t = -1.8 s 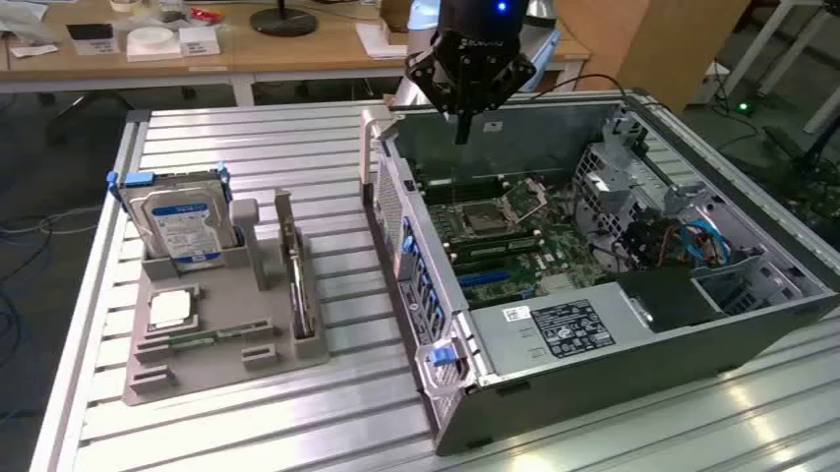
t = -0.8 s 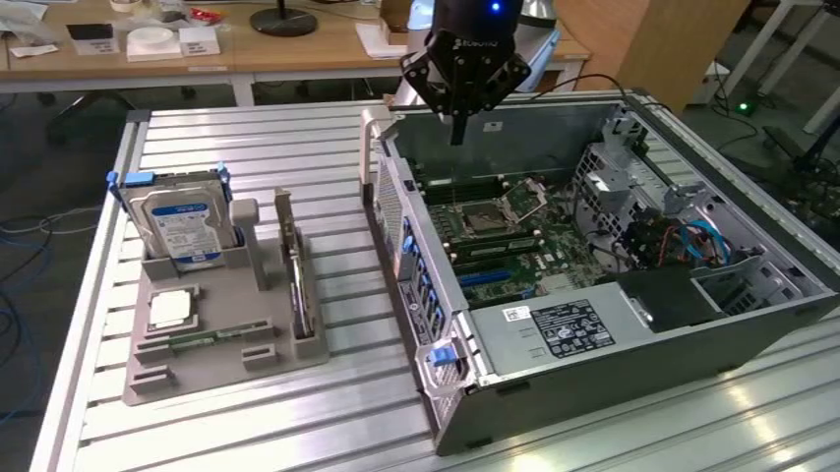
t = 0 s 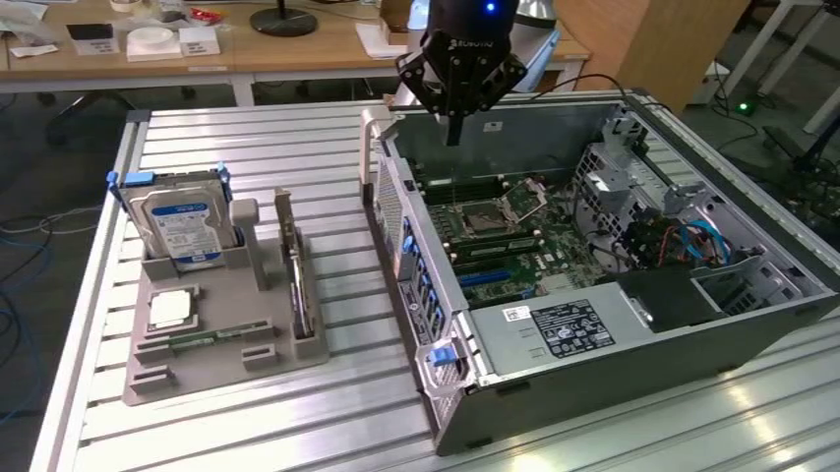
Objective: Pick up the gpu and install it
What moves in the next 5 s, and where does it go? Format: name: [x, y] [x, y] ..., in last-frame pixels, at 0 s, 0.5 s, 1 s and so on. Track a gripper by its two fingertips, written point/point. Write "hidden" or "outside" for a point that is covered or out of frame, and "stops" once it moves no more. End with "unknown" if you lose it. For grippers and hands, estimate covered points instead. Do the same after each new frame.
gripper: [448, 140]/[448, 140] [446, 141]/[446, 141] [443, 141]/[443, 141] [441, 142]/[441, 142] [439, 142]/[438, 142] [437, 142]/[436, 142] [435, 143]/[434, 143] [433, 143]/[432, 143] stops

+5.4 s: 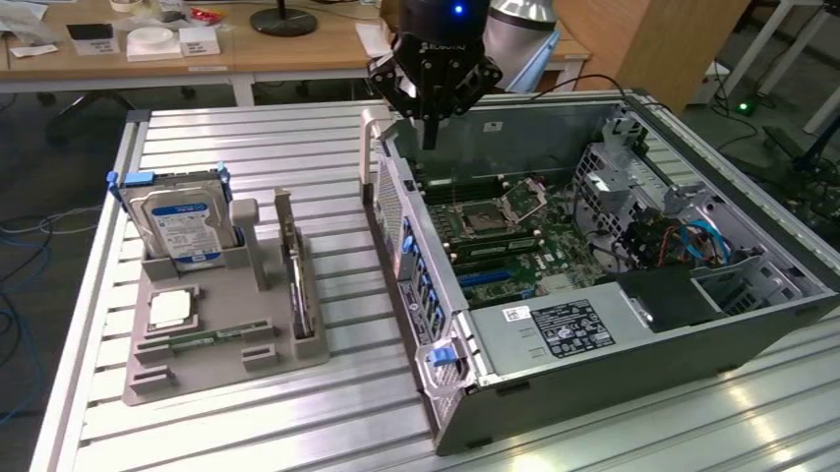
gripper: [425, 144]/[425, 145] [423, 145]/[422, 145] [420, 145]/[420, 145] [418, 146]/[417, 146] [415, 146]/[415, 146] [413, 147]/[412, 147] [410, 147]/[410, 147] [408, 148]/[408, 148] [406, 148]/[405, 148] stops

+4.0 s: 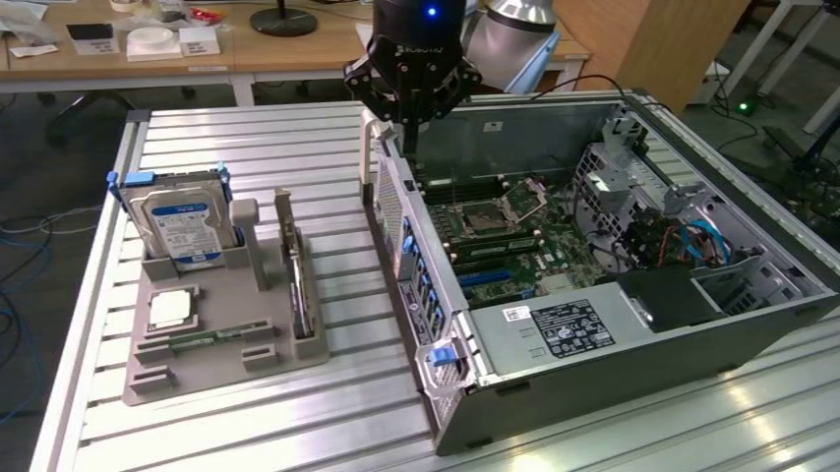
gripper: [406, 148]/[405, 148] [404, 149]/[403, 149] [401, 149]/[401, 150] [399, 150]/[398, 150] [397, 151]/[396, 151] [395, 151]/[394, 151] [392, 152]/[392, 152] [390, 152]/[389, 152] [387, 153]/[387, 153] stops

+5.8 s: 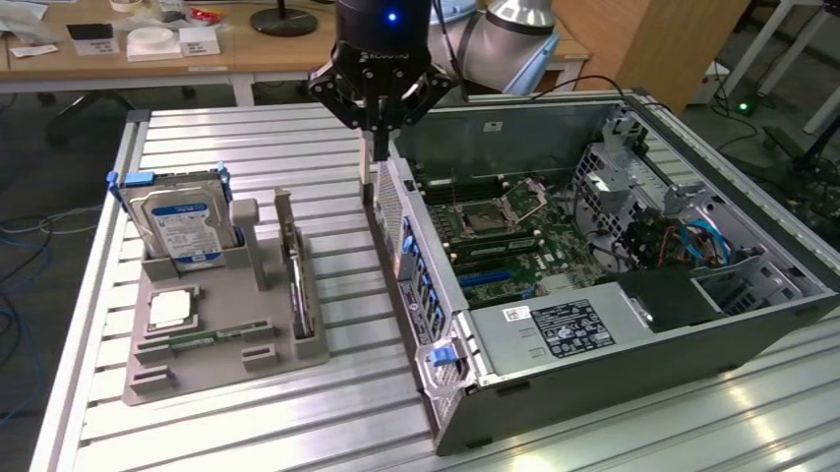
gripper: [378, 156]/[378, 156] [376, 157]/[375, 157] [373, 157]/[372, 157] [370, 158]/[370, 158] [367, 159]/[367, 159] [365, 160]/[365, 160] [363, 161]/[362, 161] [361, 161]/[360, 161] [358, 162]/[358, 162] stops

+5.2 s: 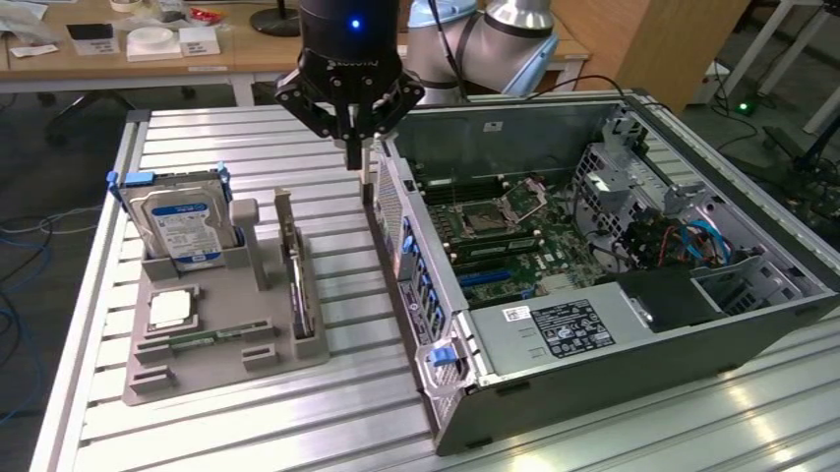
gripper: [353, 164]/[352, 164] [351, 165]/[350, 165] [349, 166]/[348, 166] [346, 166]/[346, 167] [345, 167]/[344, 167] [343, 168]/[342, 168] [341, 169]/[341, 169] [340, 169]/[339, 169] [338, 170]/[338, 170] [334, 171]/[334, 171] [331, 172]/[331, 172]

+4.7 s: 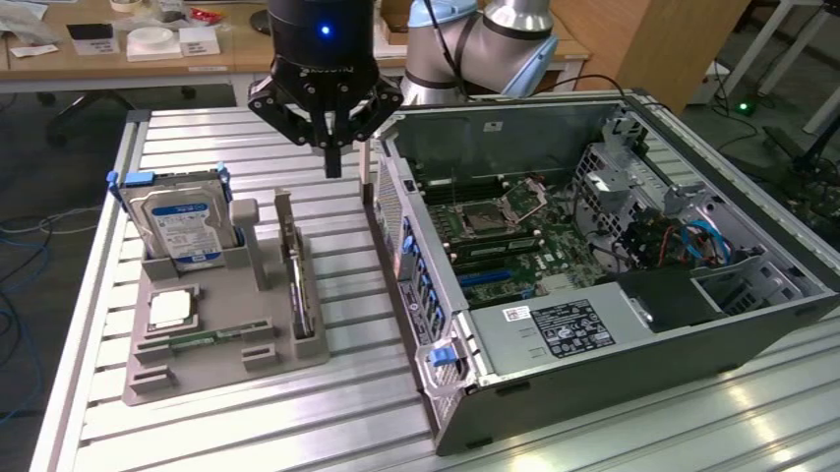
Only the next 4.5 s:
gripper: [333, 172]/[333, 172] [330, 173]/[329, 173] [327, 174]/[326, 174] [324, 175]/[323, 175] [321, 176]/[320, 176] [318, 177]/[317, 177] [315, 178]/[315, 178] [313, 179]/[312, 179] stops

